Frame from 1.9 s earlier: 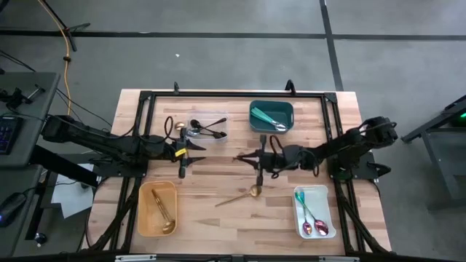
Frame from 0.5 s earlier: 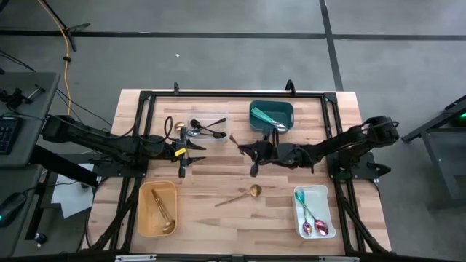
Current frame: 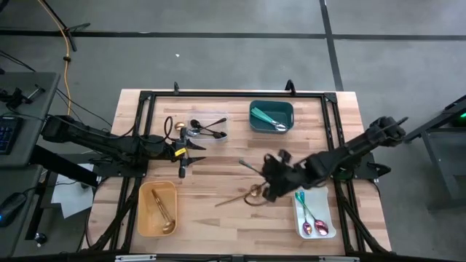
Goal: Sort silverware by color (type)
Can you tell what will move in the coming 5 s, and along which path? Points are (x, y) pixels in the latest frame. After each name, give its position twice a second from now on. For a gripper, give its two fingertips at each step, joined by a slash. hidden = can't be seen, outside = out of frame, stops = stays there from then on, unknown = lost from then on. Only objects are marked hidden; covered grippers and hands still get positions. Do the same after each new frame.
iridescent spoon with teal handle: (256, 170) (293, 200) (299, 204) (304, 207) (308, 211) (308, 214) stops
robot's right gripper: (260, 173)/(260, 173) (299, 207)/(299, 207) (322, 217)/(322, 217) (318, 215)/(318, 215) (315, 215)/(316, 215) (314, 216)/(316, 214) (284, 213)/(285, 210) (255, 169)/(257, 165) (228, 167)/(229, 156) (225, 155)/(227, 144) (225, 161)/(227, 150)

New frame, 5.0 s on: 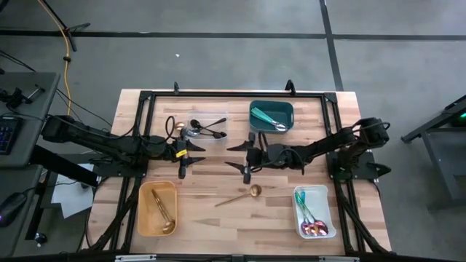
gold spoon: (242, 196) (242, 196) (242, 196) (242, 196) (242, 196) (235, 187) (224, 172) (213, 157) (207, 150) (204, 149) (198, 158)
robot's left gripper: (206, 151)/(206, 158) (206, 151)/(206, 158) (211, 163)/(210, 170) (234, 187)/(234, 193) (241, 191)/(242, 198) (235, 187)/(235, 188) (229, 187)/(229, 187) (211, 167)/(211, 167) (203, 151)/(203, 151) stops
robot's right gripper: (225, 161)/(227, 150) (225, 162)/(227, 151) (229, 147)/(233, 136) (236, 140)/(242, 130) (240, 135)/(248, 126) (240, 135)/(248, 126) (240, 138)/(248, 129) (245, 140)/(253, 131) (233, 157)/(236, 145) (228, 151)/(231, 140) (228, 152)/(231, 140)

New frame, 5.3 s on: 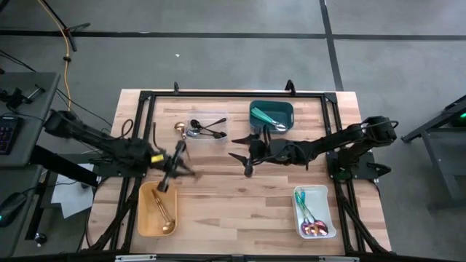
gold spoon: (191, 173) (173, 212) (167, 219) (164, 212) (161, 209) (162, 205) (162, 202) (163, 202) stops
robot's left gripper: (196, 171)/(196, 172) (172, 214)/(172, 215) (166, 218)/(166, 218) (159, 214)/(158, 215) (161, 212)/(160, 214) (169, 206)/(168, 208) (173, 202)/(173, 202) (175, 199)/(175, 199) (178, 202)/(178, 202) (188, 180)/(188, 180) (193, 160)/(189, 165)

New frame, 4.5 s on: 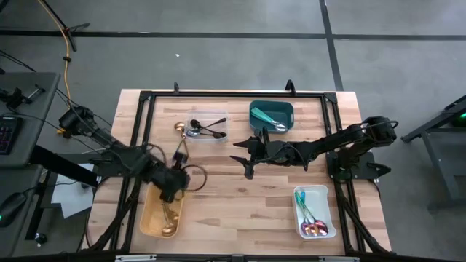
gold spoon: (183, 138) (183, 138) (183, 138) (183, 138) hidden hidden hidden hidden (204, 147) (207, 150) (207, 157)
iridescent spoon with blue handle: (180, 145) (180, 145) (180, 145) (178, 146) (175, 147) (172, 149) stops
robot's left gripper: (188, 180)/(188, 180) (193, 160)/(189, 165) (191, 151)/(185, 156) (188, 151)/(184, 155) (186, 153)/(186, 154) (189, 153)/(188, 153) (188, 150)/(188, 150) (197, 145)/(197, 145) (205, 144)/(205, 144) (203, 148)/(203, 148) (203, 148)/(203, 148)

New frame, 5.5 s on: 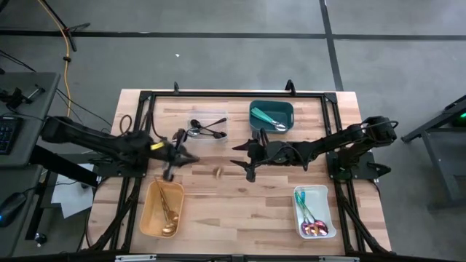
gold spoon: (165, 201) (165, 206) (164, 211) stops
gold spoon: (205, 165) (189, 184) (173, 202) (164, 212) (167, 209) (170, 206) stops
robot's left gripper: (201, 158)/(201, 158) (170, 208)/(170, 209) (169, 210)/(169, 210) (168, 211)/(168, 212) (170, 209)/(168, 210) (173, 194)/(170, 201) (176, 172)/(174, 182) (184, 142)/(187, 150) (176, 134)/(181, 139) (171, 137)/(177, 140) (167, 141)/(174, 145)

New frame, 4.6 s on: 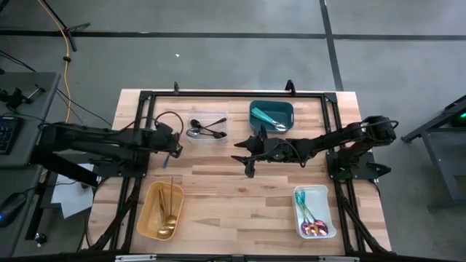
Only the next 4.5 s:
iridescent spoon with blue handle: (170, 150) (170, 150) (170, 150) (170, 150) (170, 150) (172, 152) (183, 156) (194, 160) (214, 156) (207, 150)
robot's left gripper: (169, 138)/(175, 142) (167, 142)/(174, 146) (171, 145)/(176, 149) (171, 148)/(174, 150) (173, 151)/(175, 153) (172, 150)/(172, 151) (180, 149)/(180, 149) (197, 158)/(197, 158) (216, 157)/(216, 157) (209, 151)/(209, 151)
robot's right gripper: (231, 156)/(234, 145) (231, 156)/(234, 146) (231, 156)/(234, 146) (232, 156)/(234, 146) (232, 156)/(235, 146) (232, 156)/(235, 146) (232, 156)/(235, 146) (232, 157)/(234, 146) (225, 160)/(228, 149) (222, 157)/(224, 146)

